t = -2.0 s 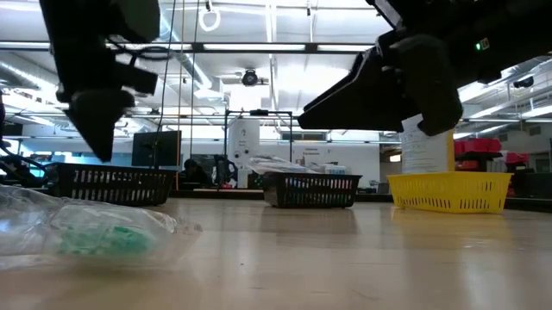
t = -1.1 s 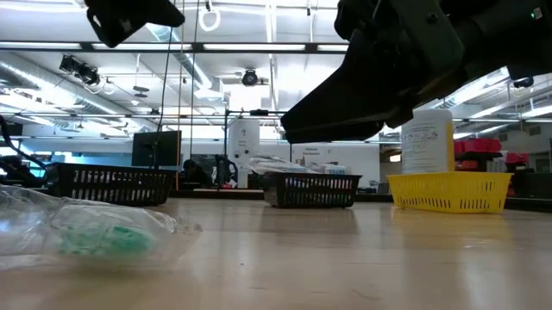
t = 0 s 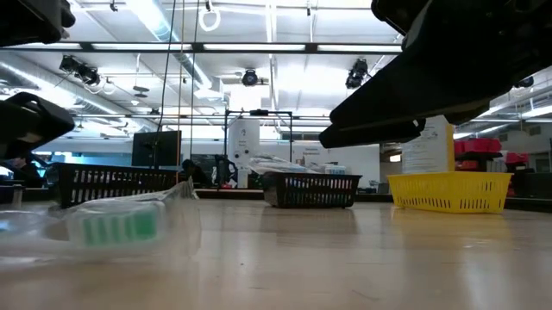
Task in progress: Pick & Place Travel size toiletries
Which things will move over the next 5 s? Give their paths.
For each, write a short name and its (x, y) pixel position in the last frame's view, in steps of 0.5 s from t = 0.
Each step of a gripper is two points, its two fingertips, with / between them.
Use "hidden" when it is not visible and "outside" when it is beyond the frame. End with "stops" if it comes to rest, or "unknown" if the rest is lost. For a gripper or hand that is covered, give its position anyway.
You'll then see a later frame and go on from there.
green toothbrush in clear wrapper: (76, 229) (91, 222) (216, 131) (275, 134) (281, 156) (290, 152) (282, 160) stops
robot's left gripper: outside (68, 237)/(63, 239) (219, 114)/(219, 114) (271, 129)/(271, 130) (269, 148)/(269, 149) (285, 146)/(284, 148) (282, 152)/(280, 155) (296, 133)/(296, 138) (257, 53)/(248, 41) (122, 16)/outside (65, 39)/(57, 14)
robot's right gripper: (334, 123)/(323, 141) (325, 132)/(315, 146) (417, 175)/(403, 174) (426, 178)/(413, 177) (424, 176)/(413, 176) (424, 175)/(412, 175) (423, 175)/(412, 175) (423, 175)/(412, 175) (416, 168)/(408, 171) (382, 118)/(375, 133) (377, 110)/(368, 125)

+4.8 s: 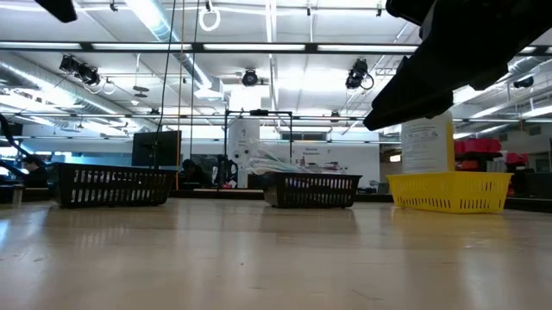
white toiletry in clear wrapper: hidden hidden hidden hidden hidden hidden (241, 41) (245, 43) (248, 47) (265, 82) (470, 64)
robot's left gripper: (71, 21)/outside outside outside outside outside (191, 59)/(191, 49) (262, 32)/(261, 19) (276, 47)/(275, 36) (275, 43)/(274, 30) (282, 56)/(282, 40) (273, 82)/(274, 60)
robot's right gripper: (376, 110)/(367, 125) (378, 112)/(370, 128) (379, 112)/(371, 128) (380, 115)/(372, 128) (360, 100)/(354, 115) (317, 17)/(295, 24) (289, 20)/(275, 30) (282, 21)/(274, 26) (280, 22)/(278, 23) (289, 56)/(287, 57) (422, 62)/(417, 65)

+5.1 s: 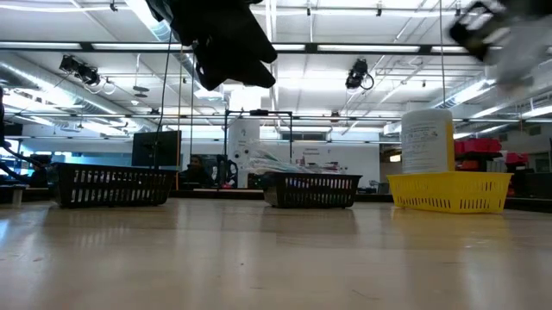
slim toiletry in clear wrapper: hidden hidden hidden hidden hidden hidden hidden hidden (181, 179) (281, 149) (272, 157)
robot's left gripper: (273, 82)/(274, 60) (275, 83)/(277, 62) (274, 83)/(276, 62) (272, 81)/(273, 59) (212, 71)/(201, 35) (4, 114)/outside outside outside (225, 179)/(221, 181) (316, 140)/(318, 139) (306, 153)/(309, 151)
robot's right gripper: (512, 21)/(501, 29) outside outside outside outside (419, 26)/(404, 47) (407, 43)/(386, 70) (400, 62)/(375, 83) (344, 110)/(323, 124) (326, 134)/(313, 140) (319, 135)/(314, 137)

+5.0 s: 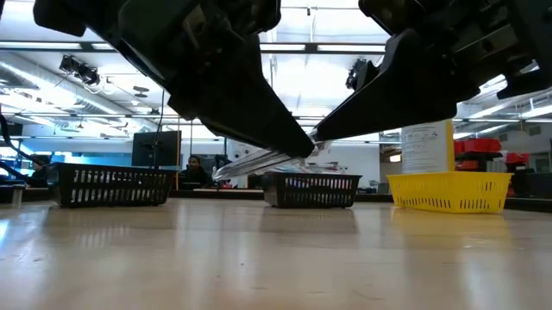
robot's left gripper: (306, 153)/(309, 151) (310, 148)/(313, 146) (313, 143)/(316, 141) (313, 142)/(319, 138) (310, 144)/(321, 137) (307, 149)/(318, 142) (304, 152)/(317, 144) (304, 154)/(318, 144) (304, 153)/(319, 143) (309, 142)/(321, 136) (307, 91)/(318, 78)
robot's right gripper: (319, 135)/(314, 137) (319, 135)/(313, 137) (315, 136)/(312, 138) (316, 133)/(313, 135) (377, 153)/(370, 154) outside outside outside outside outside outside

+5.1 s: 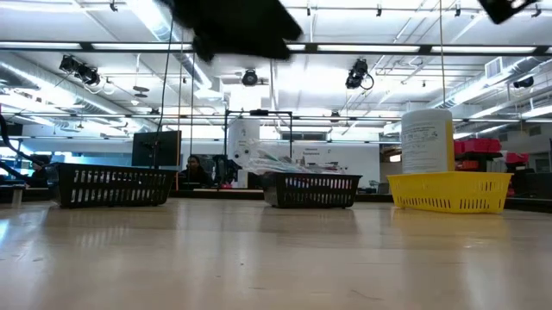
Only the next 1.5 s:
robot's left gripper: (294, 62)/(303, 46) outside (176, 21)/(171, 4) (157, 52)/(152, 39)

